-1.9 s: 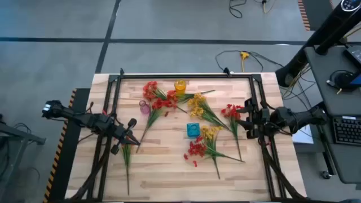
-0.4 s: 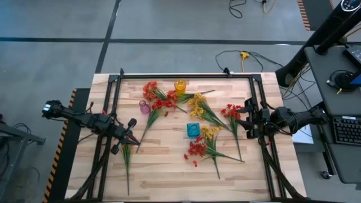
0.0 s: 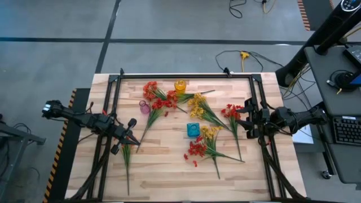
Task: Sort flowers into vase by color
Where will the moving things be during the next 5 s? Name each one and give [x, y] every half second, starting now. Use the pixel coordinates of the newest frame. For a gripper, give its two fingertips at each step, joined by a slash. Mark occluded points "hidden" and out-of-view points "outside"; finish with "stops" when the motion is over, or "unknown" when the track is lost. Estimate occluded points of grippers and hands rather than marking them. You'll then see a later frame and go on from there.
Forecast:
robot's left gripper: [140, 145]/[140, 145] [140, 145]/[140, 145] [140, 145]/[140, 145] [125, 135]/[125, 135] [122, 132]/[122, 132] [140, 120]/[140, 120] [156, 122]/[156, 122] [164, 130]/[164, 130] [166, 131]/[166, 131] [166, 131]/[166, 131] [161, 126]/[161, 126]
robot's right gripper: [231, 122]/[231, 114] [231, 122]/[231, 114] [231, 122]/[231, 114] [231, 122]/[231, 114] [233, 120]/[232, 112] [228, 107]/[230, 101] [228, 115]/[230, 109] [225, 119]/[227, 112] [222, 128]/[224, 122] [215, 137]/[220, 133] [214, 141]/[221, 137]

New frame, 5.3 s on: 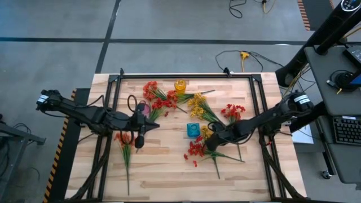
yellow flower bunch: [206, 115] [206, 115] [206, 115] [206, 115] [206, 115] [206, 115] [206, 115] [206, 115] [207, 112] [207, 103] [208, 95]
red flower bunch: [208, 152] [208, 150] [210, 149] [213, 149] [216, 150] stops
robot's right gripper: [209, 142]/[217, 138] [209, 141]/[216, 137] [211, 138]/[214, 136] [212, 137]/[212, 136] [214, 140]/[217, 138] [219, 137]/[225, 133] [222, 131]/[226, 125] [223, 129]/[227, 123] [222, 127]/[224, 125] [224, 121]/[224, 121] [221, 110]/[221, 110]

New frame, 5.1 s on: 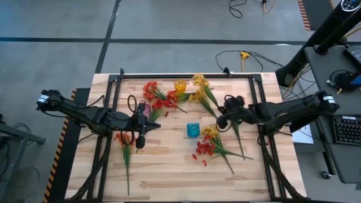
yellow flower bunch: [208, 93] [204, 100] [201, 107] [196, 108] [193, 109] [192, 109] [191, 113] [190, 116] stops
robot's left gripper: [161, 126]/[161, 126] [161, 126]/[161, 126] [161, 126]/[161, 126] [161, 126]/[161, 126] [161, 126]/[161, 126] [161, 126]/[161, 126] [161, 126]/[161, 126] [161, 126]/[161, 126] [161, 127]/[161, 127] [155, 141]/[155, 141] [147, 141]/[147, 141]
robot's right gripper: [217, 108]/[217, 108] [206, 114]/[206, 114] [195, 120]/[195, 120] [193, 123]/[193, 123] [193, 123]/[193, 123] [193, 122]/[193, 120] [192, 123]/[193, 120] [192, 124]/[193, 119] [197, 123]/[198, 118] [209, 122]/[211, 117] [210, 121]/[212, 116]

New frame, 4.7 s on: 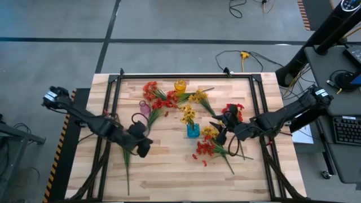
red flower bunch: [154, 117] [154, 117] [154, 117] [154, 117] [155, 118] [156, 116] [156, 106] [153, 94] [151, 83] [143, 84] [136, 80]
robot's left gripper: [152, 142]/[152, 142] [147, 135]/[147, 135] [145, 129]/[150, 132] [144, 127]/[149, 130] [147, 128]/[147, 129] [147, 128]/[147, 128] [145, 122]/[145, 122] [146, 108]/[146, 108] [150, 103]/[150, 103] [143, 95]/[143, 95] [138, 94]/[138, 94]

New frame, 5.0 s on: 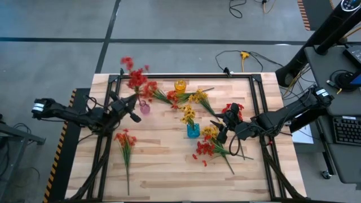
robot's left gripper: [138, 94]/[138, 94] [138, 91]/[138, 91] [138, 91]/[138, 91] [140, 93]/[140, 93] [140, 93]/[140, 93] [138, 91]/[141, 93] [138, 92]/[143, 96] [139, 96]/[144, 101] [140, 102]/[145, 108] [141, 107]/[145, 114] [144, 116]/[147, 124]
robot's right gripper: [210, 120]/[213, 115] [210, 120]/[213, 116] [210, 120]/[213, 116] [210, 120]/[213, 115] [210, 120]/[213, 116] [210, 120]/[213, 116] [210, 120]/[213, 116] [211, 120]/[214, 116] [218, 113]/[221, 109] [219, 106]/[223, 103] [220, 101]/[224, 98]

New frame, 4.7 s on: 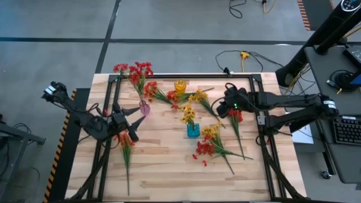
orange flower bunch: [126, 155] [126, 155] [126, 155] [126, 155] [126, 155] [126, 155] [126, 154] [128, 156] [132, 159] [139, 158] [145, 153]
robot's left gripper: [141, 108]/[145, 116] [148, 126]/[149, 135] [132, 147]/[137, 152] [124, 155]/[131, 159] [121, 159]/[129, 163] [121, 158]/[130, 162] [124, 159]/[127, 161] [126, 160]/[126, 160] [128, 168]/[128, 168] [133, 168]/[133, 168] [136, 167]/[136, 167]

